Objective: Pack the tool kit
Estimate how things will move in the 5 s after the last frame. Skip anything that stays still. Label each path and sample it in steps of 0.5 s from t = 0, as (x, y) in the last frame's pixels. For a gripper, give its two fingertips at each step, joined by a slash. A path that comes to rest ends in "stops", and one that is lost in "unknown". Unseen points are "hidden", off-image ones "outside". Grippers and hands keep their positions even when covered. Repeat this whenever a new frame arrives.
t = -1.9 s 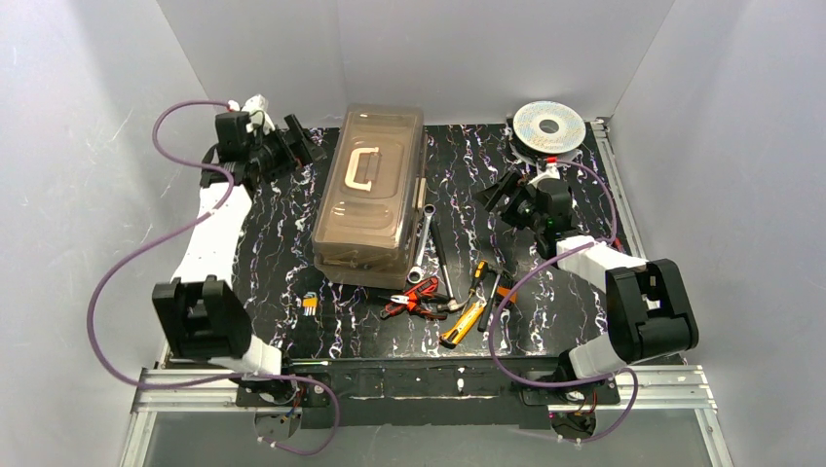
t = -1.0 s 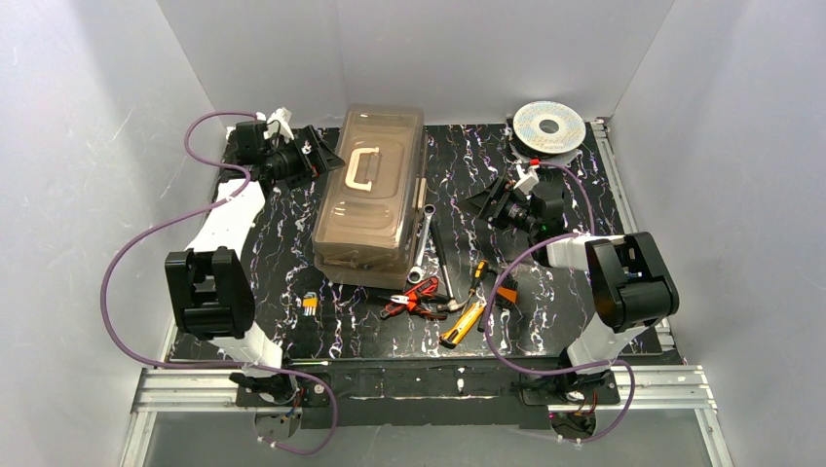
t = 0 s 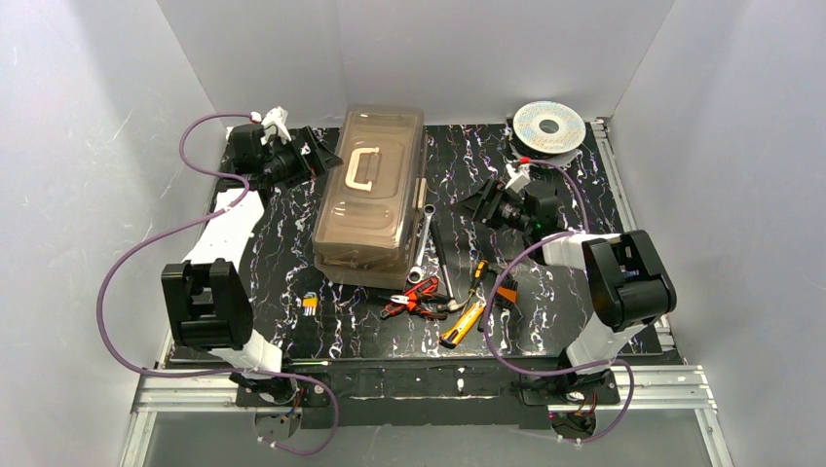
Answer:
robot's left gripper: (316, 172)/(341, 161) (332, 174)/(355, 163) (333, 178)/(355, 165) (332, 178)/(355, 165) (330, 177)/(354, 165) (333, 177)/(357, 166) (330, 177)/(356, 166) (311, 169)/(344, 163) (316, 169)/(344, 167) (323, 174)/(325, 172) (330, 172)/(331, 171)
robot's right gripper: (450, 206)/(465, 211) (424, 198)/(432, 209) (419, 183)/(419, 198) (418, 186)/(419, 198) (416, 184)/(423, 195) (418, 182)/(431, 195) (432, 191)/(447, 202) (440, 180)/(458, 186) (404, 144)/(424, 149) (355, 154)/(376, 160) (346, 158)/(364, 165)

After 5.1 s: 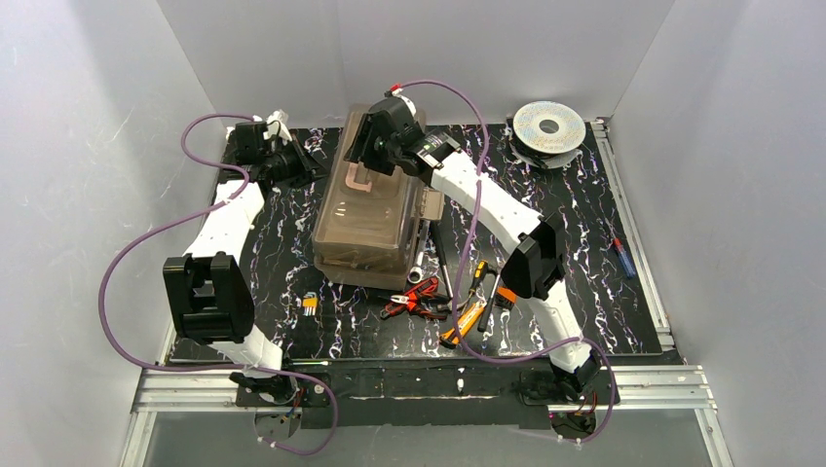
translucent brown toolbox: (370, 196) (374, 196) (374, 196) (374, 196) (374, 196) (382, 196) (392, 196) (399, 197) stops
silver wrench: (422, 243) (423, 243) (423, 243) (423, 243) (423, 243) (431, 243) (440, 243) (448, 243) stops
robot's left gripper: (330, 172)/(330, 172) (334, 171)/(335, 170) (333, 172)/(334, 171) (318, 156)/(336, 149) (333, 157)/(347, 145) (324, 181)/(346, 170) (329, 205)/(351, 191) (355, 211)/(376, 199) (338, 199)/(366, 189) (310, 200)/(345, 193) (314, 193)/(349, 192)
robot's right gripper: (347, 158)/(365, 164) (345, 160)/(363, 168) (350, 157)/(361, 167) (350, 155)/(359, 165) (353, 156)/(364, 166) (464, 132)/(480, 140) (472, 174)/(494, 181) (469, 176)/(493, 183) (449, 152)/(476, 158) (428, 144)/(456, 145) (414, 125)/(441, 124)

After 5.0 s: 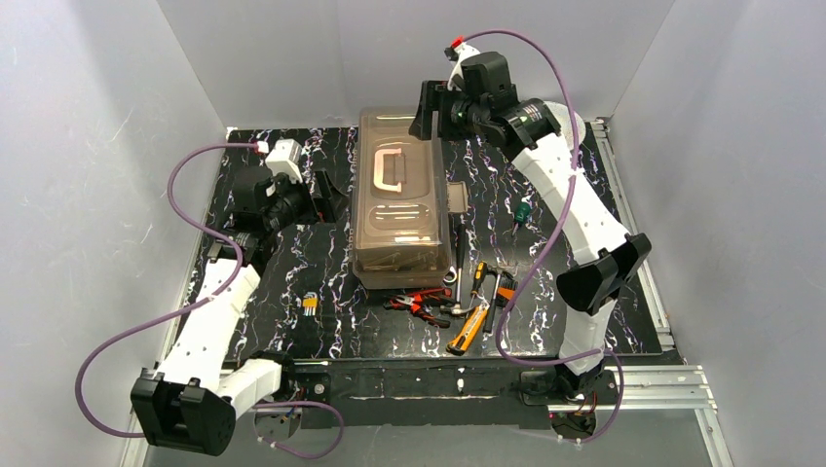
robot's left gripper: (316, 199)/(350, 198) (318, 202)/(351, 204) (322, 204)/(354, 206) (324, 205)/(356, 207) (325, 207)/(357, 209) (325, 207)/(356, 209) (325, 207)/(356, 209) (331, 210)/(359, 207) (324, 174)/(349, 162) (345, 163)/(362, 140) (361, 149)/(381, 129)
robot's right gripper: (411, 130)/(439, 129) (405, 139)/(429, 142) (399, 142)/(423, 144) (380, 150)/(404, 152) (360, 167)/(383, 171) (361, 163)/(383, 169) (359, 166)/(382, 171) (359, 164)/(375, 175) (358, 157)/(367, 170) (373, 159)/(379, 170) (377, 159)/(383, 170)

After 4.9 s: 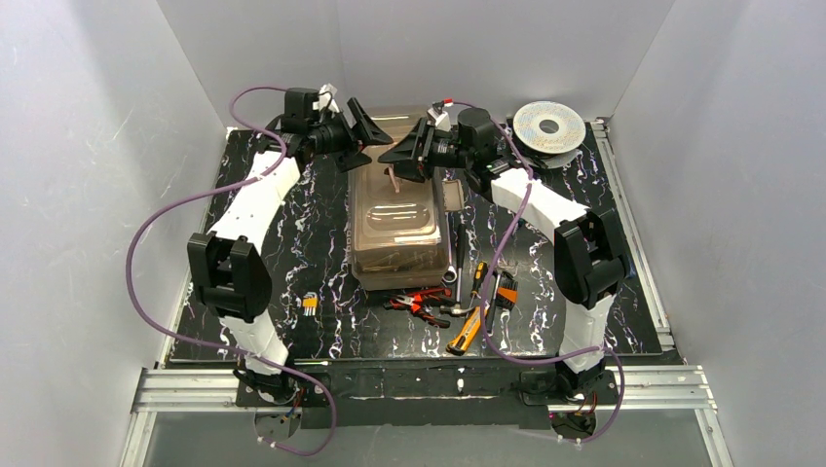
robot's left gripper: (372, 159)/(392, 141) (384, 163)/(399, 151) (388, 160)/(394, 155) (389, 160)/(391, 158) (390, 159)/(392, 157) (390, 158)/(392, 157) (390, 154)/(392, 153) (390, 151)/(392, 150) stops
robot's right gripper: (379, 159)/(384, 170) (383, 166)/(390, 177) (417, 151)/(425, 161) (447, 161)/(459, 170) (452, 168)/(464, 177) stops

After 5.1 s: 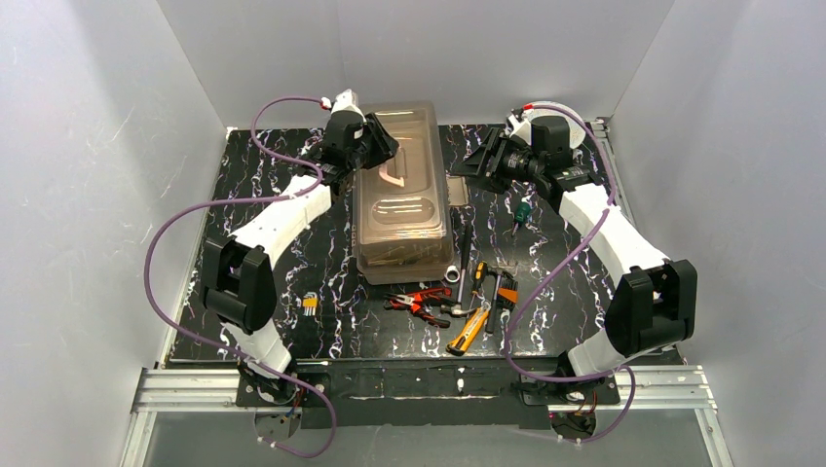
robot's left gripper: (385, 149)/(396, 144) (382, 160)/(390, 156) (383, 157)/(387, 155) (387, 156)/(390, 154) (388, 157)/(390, 155) (387, 156)/(389, 154) (386, 152)/(389, 151) (391, 150)/(394, 149) (393, 146)/(396, 145) (391, 144)/(394, 143) (366, 137)/(369, 136)
robot's right gripper: (453, 170)/(465, 180) (453, 171)/(465, 181) (453, 173)/(465, 183) (453, 173)/(465, 183) (453, 174)/(465, 183) (434, 187)/(448, 196) (433, 188)/(447, 196) (433, 188)/(447, 195) (435, 188)/(449, 196) (446, 179)/(461, 186) (450, 177)/(465, 185)

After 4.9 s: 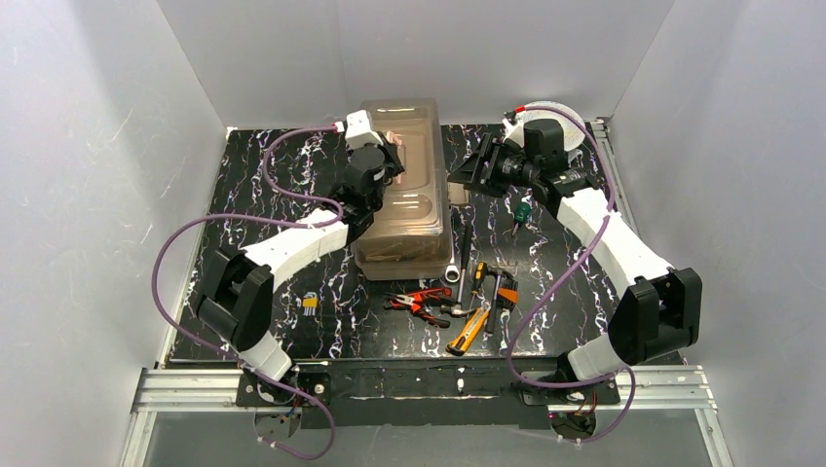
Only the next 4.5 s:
translucent brown toolbox: (401, 190) (392, 185) (386, 181) (384, 181) (379, 181) (376, 179) (372, 177) stops
robot's left gripper: (387, 144)/(391, 143) (356, 136)/(358, 134) (345, 137)/(347, 135) (344, 137)/(346, 134) (342, 134)/(343, 131) (341, 133)/(346, 126) (312, 144)/(337, 121) (270, 170)/(306, 152) (287, 182)/(330, 182) (302, 172)/(345, 184)
robot's right gripper: (449, 177)/(463, 185) (448, 178)/(463, 187) (426, 166)/(435, 177) (413, 169)/(417, 176) (415, 174)/(416, 175) (415, 175)/(416, 176) (408, 168)/(409, 170) (378, 149)/(380, 153) (355, 143)/(361, 150) (340, 145)/(346, 153)

